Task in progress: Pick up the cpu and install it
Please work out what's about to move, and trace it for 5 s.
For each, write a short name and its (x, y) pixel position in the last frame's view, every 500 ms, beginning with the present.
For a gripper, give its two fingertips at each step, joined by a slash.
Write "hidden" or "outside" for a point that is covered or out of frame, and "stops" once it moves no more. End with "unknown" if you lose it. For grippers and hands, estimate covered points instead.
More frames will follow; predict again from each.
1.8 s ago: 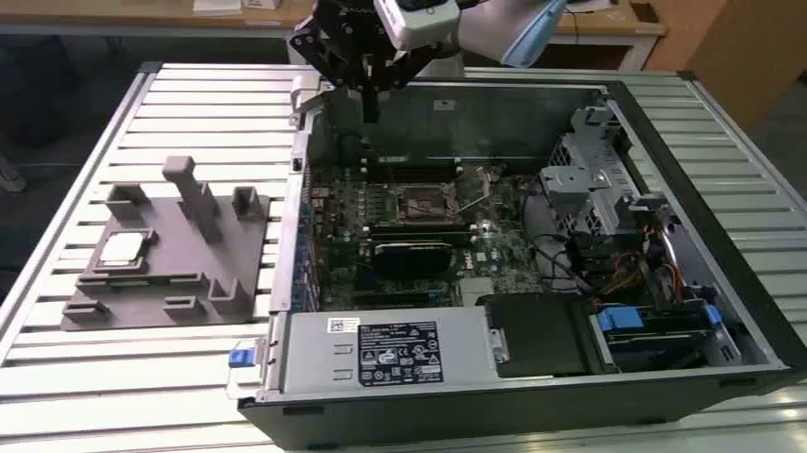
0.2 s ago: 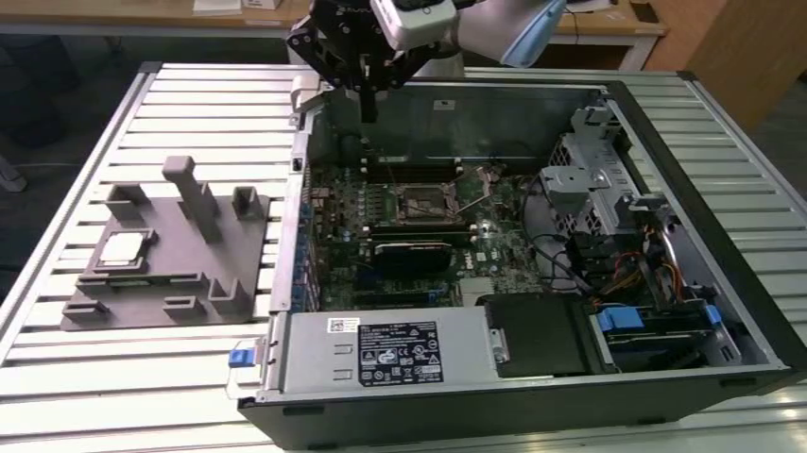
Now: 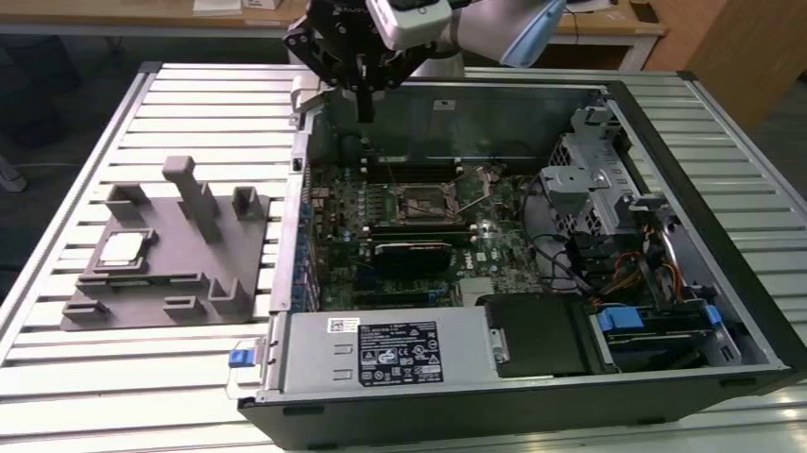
gripper: (369, 129)/(369, 129) (360, 129)/(360, 129) (351, 130)/(350, 130) (341, 130)/(341, 130) (334, 130)/(333, 130) (324, 130)/(324, 130) (315, 130)/(314, 130) (304, 132)/(303, 132) (289, 134)/(289, 134) (276, 138)/(275, 138) (263, 142)/(262, 142)

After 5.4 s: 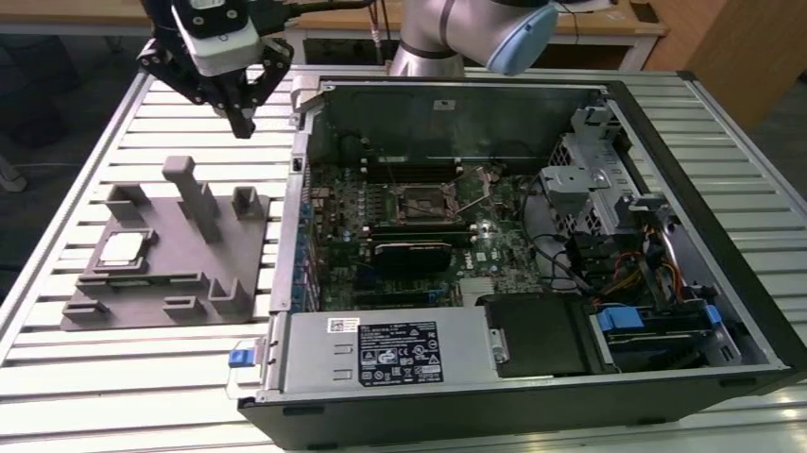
gripper: (253, 145)/(253, 145) (240, 148)/(240, 148) (227, 150)/(227, 150) (214, 152)/(214, 152) (201, 154)/(201, 154) (190, 157)/(189, 157) (180, 160)/(179, 160) (169, 163)/(169, 163) (159, 166)/(159, 166) (153, 169)/(152, 169) (149, 173)/(149, 173)

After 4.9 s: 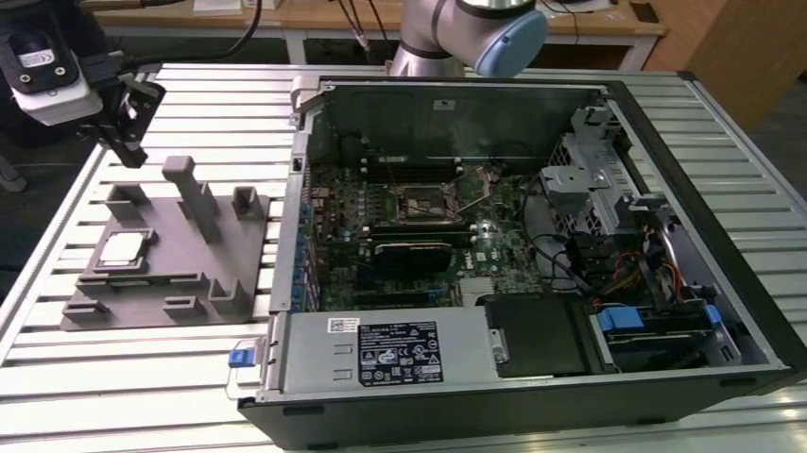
gripper: (150, 172)/(149, 172) (146, 175)/(145, 175) (142, 179)/(141, 179) (137, 183)/(137, 183) (133, 187)/(132, 186) (131, 188)/(131, 188) (131, 188)/(130, 188) (131, 188)/(130, 188) (130, 190)/(129, 190) (127, 193)/(127, 193) (125, 196)/(125, 196)

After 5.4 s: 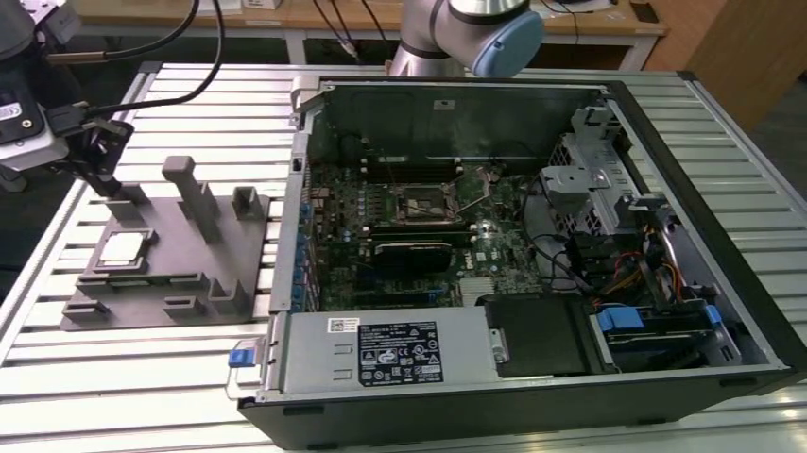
gripper: (124, 199)/(123, 199) (123, 202)/(123, 202) (122, 206)/(121, 206) (121, 210)/(121, 210) (121, 214)/(121, 214) (122, 217)/(121, 217) (122, 221)/(122, 221) (123, 225)/(122, 225) (123, 229)/(122, 229) (122, 232)/(122, 232) (123, 236)/(122, 236)

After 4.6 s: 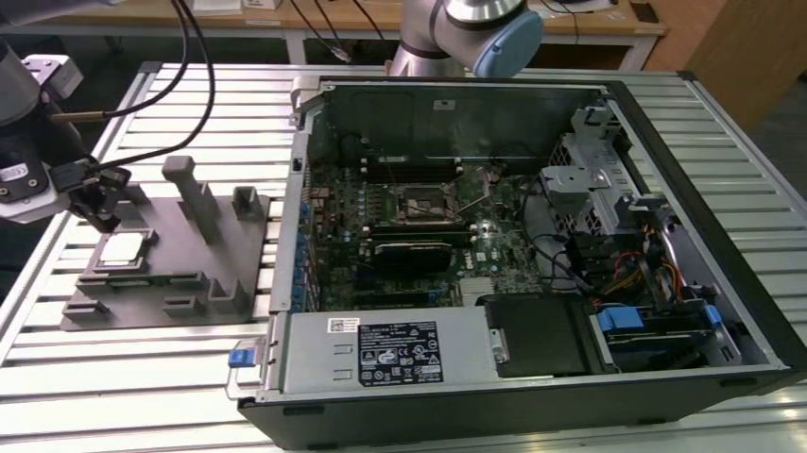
gripper: (122, 233)/(122, 233) (123, 237)/(123, 237) (124, 240)/(124, 240) (126, 242)/(126, 242) (128, 245)/(127, 245) (129, 246)/(129, 246) (131, 247)/(130, 247) stops

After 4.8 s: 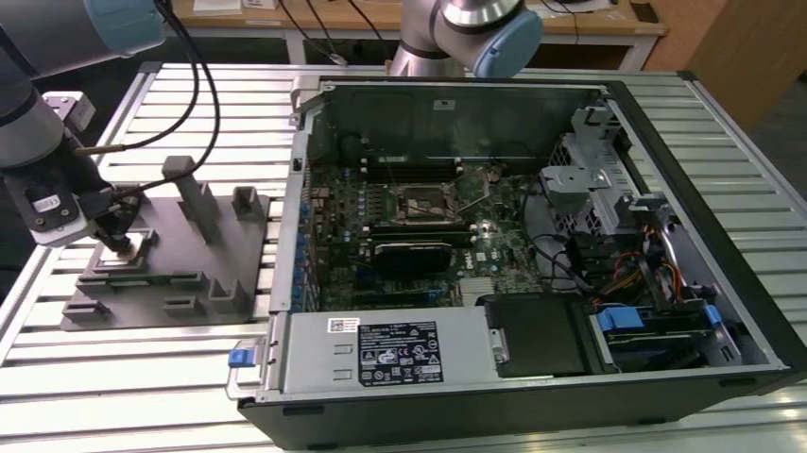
silver square CPU: (122, 248) (122, 248) (122, 248) (122, 248) (122, 248) (122, 248) (122, 248) (120, 245) (114, 237) stops
gripper: (133, 251)/(132, 251) (137, 252)/(130, 252) (145, 253)/(123, 253) (153, 252)/(116, 254) (155, 253)/(114, 255) (156, 254)/(114, 256) (154, 255)/(119, 257) (151, 252)/(117, 254) (147, 247)/(112, 248) stops

